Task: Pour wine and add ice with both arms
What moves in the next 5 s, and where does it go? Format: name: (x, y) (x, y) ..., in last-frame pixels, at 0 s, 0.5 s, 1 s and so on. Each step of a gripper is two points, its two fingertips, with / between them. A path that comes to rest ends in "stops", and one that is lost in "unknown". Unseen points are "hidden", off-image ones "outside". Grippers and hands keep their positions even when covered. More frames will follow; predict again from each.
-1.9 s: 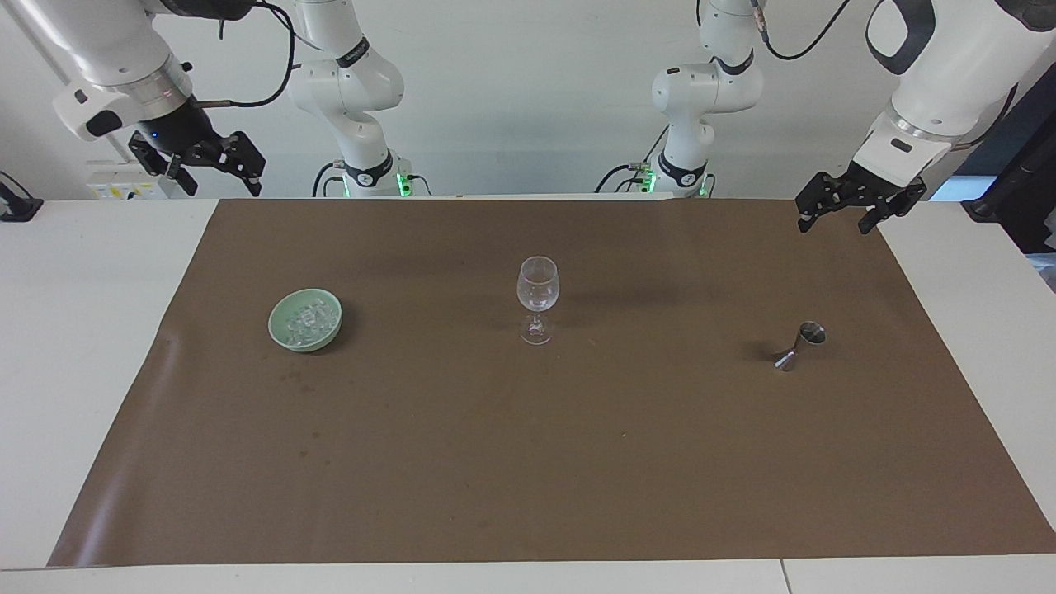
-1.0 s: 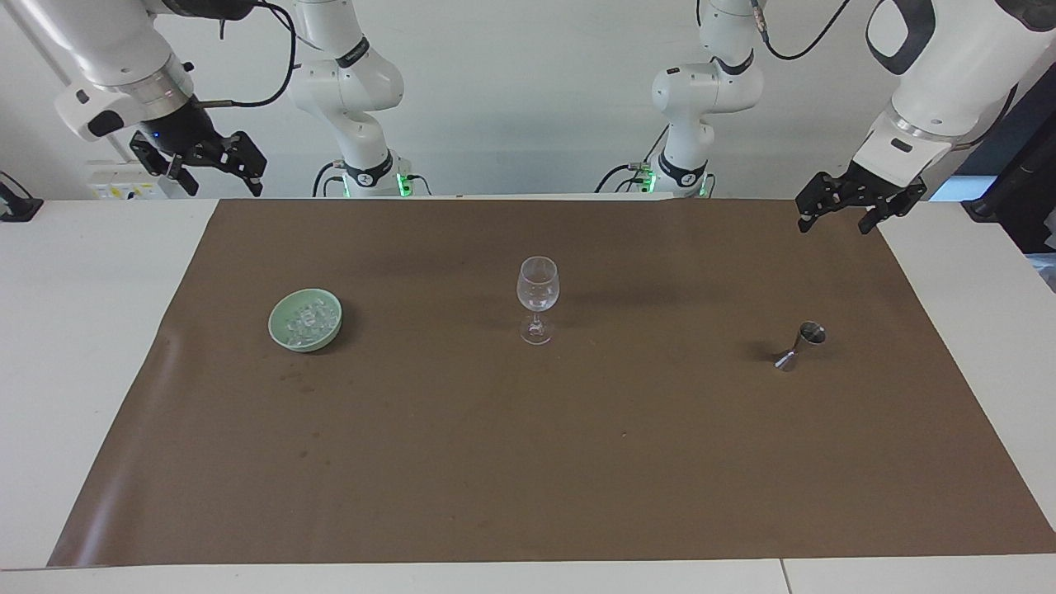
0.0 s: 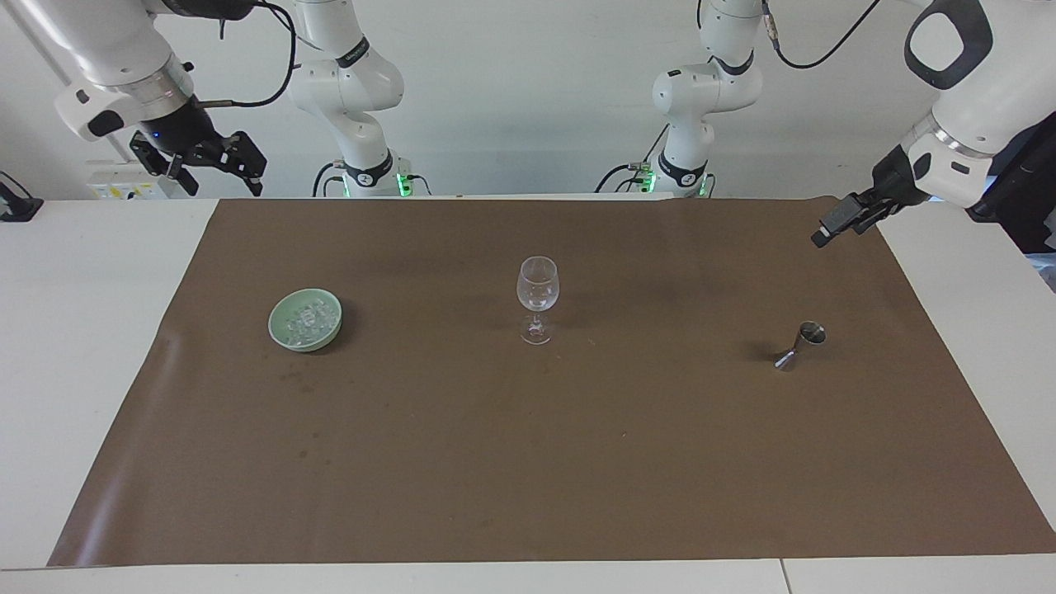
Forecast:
metal jigger: (800, 346) (800, 346) (800, 346) (800, 346) (800, 346) (800, 346) (800, 346) (801, 346) (805, 343) (782, 304) (701, 271)
robot's left gripper: (818, 240)/(856, 229) (864, 320)/(865, 287) (877, 353)/(859, 315) (863, 373)/(837, 332) (844, 370)/(817, 331) (822, 363)/(793, 327) (813, 368)/(783, 334) (803, 363)/(785, 343) (803, 357)/(795, 349) (786, 322)/(780, 313) (697, 282)/(693, 272)
robot's right gripper: (196, 191)/(256, 192) (196, 191)/(256, 192) (196, 191)/(256, 192) (196, 191)/(256, 192) (196, 191)/(256, 192) (196, 191)/(256, 192) (196, 191)/(256, 192) (196, 191)/(256, 192) (195, 191)/(255, 192) (195, 192)/(255, 193) (203, 213)/(262, 213)

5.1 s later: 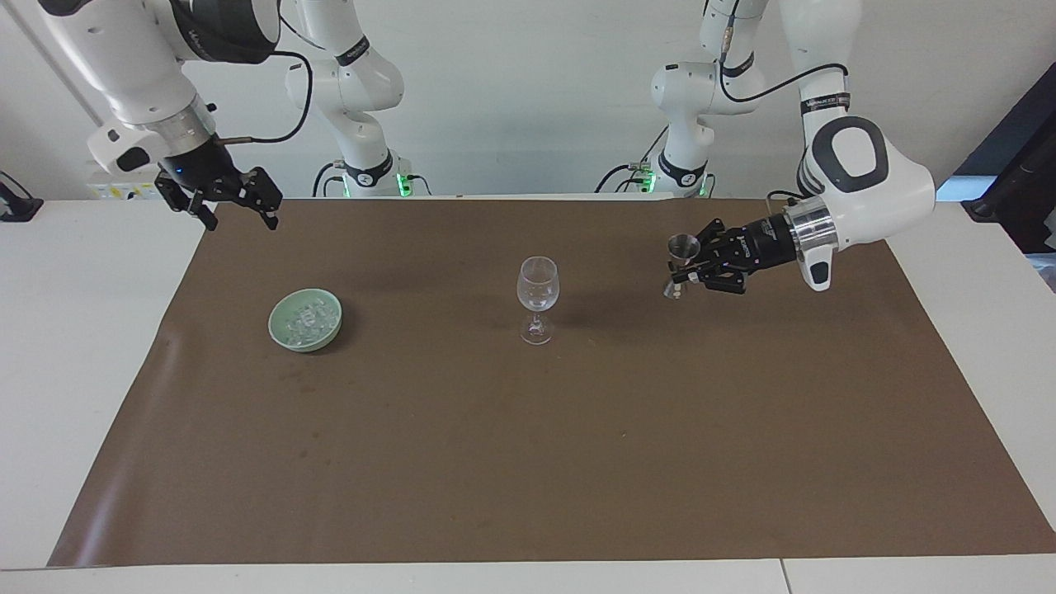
metal jigger: (680, 264) (619, 261) (579, 259) (577, 265) (575, 271) (576, 272) (576, 273) (577, 274) (577, 274) (576, 273) (588, 273)
robot's left gripper: (678, 279)/(675, 269) (618, 276)/(616, 266) (579, 274)/(577, 264) (582, 280)/(581, 271) (573, 281)/(573, 273) (577, 283)/(578, 275) (580, 284)/(582, 277) (579, 284)/(582, 277) (583, 285)/(585, 279) (579, 283)/(582, 276) (576, 278)/(578, 271)
robot's right gripper: (213, 224)/(270, 224) (245, 272)/(295, 268) (269, 312)/(304, 308) (283, 320)/(311, 316) (290, 319)/(317, 314) (292, 317)/(317, 312) (290, 321)/(316, 316) (292, 320)/(316, 316) stops

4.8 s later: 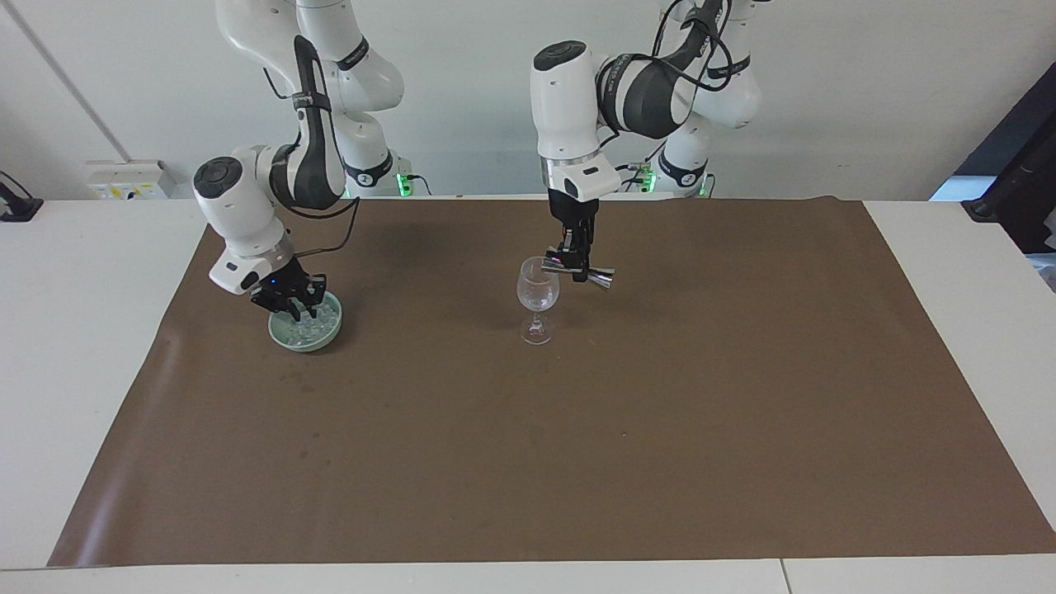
metal jigger: (576, 271) (613, 278) (695, 294) (773, 327) (808, 355) (795, 353) (777, 343) stops
ice cube: (307, 317) (307, 317) (304, 315) (321, 291) (397, 247) (487, 244) (531, 258) (536, 265) (537, 284) (538, 299) (538, 299)
robot's left gripper: (579, 280)/(582, 273) (598, 283)/(599, 275) (704, 311)/(701, 302) (780, 343)/(773, 333) (817, 376)/(808, 367) (787, 368)/(779, 360) (775, 353)/(767, 346) (781, 354)/(762, 339) (799, 352)/(763, 320) (824, 340)/(800, 308) (855, 325)/(853, 299)
robot's right gripper: (299, 319)/(313, 316) (300, 319)/(312, 316) (299, 320)/(310, 318) (306, 296)/(318, 294) (385, 236)/(399, 234) (491, 231)/(504, 230) (524, 261)/(537, 260) (530, 261)/(542, 260) (528, 266)/(542, 265) (509, 256)/(559, 252) (405, 247)/(464, 244)

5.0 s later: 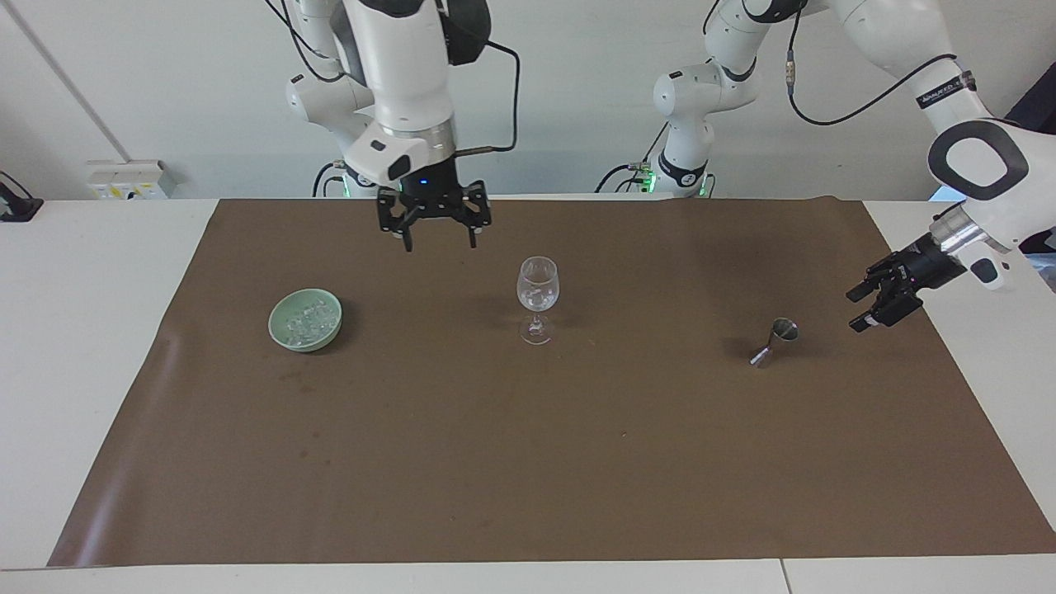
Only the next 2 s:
robot's left gripper: (855, 327)/(852, 300) (836, 291)/(863, 276) (806, 266)/(854, 261) (808, 225)/(862, 223) (804, 222)/(858, 221)
robot's right gripper: (414, 248)/(472, 244) (284, 229)/(344, 234) (193, 190)/(252, 194) (181, 178)/(239, 181) (203, 182)/(261, 182)

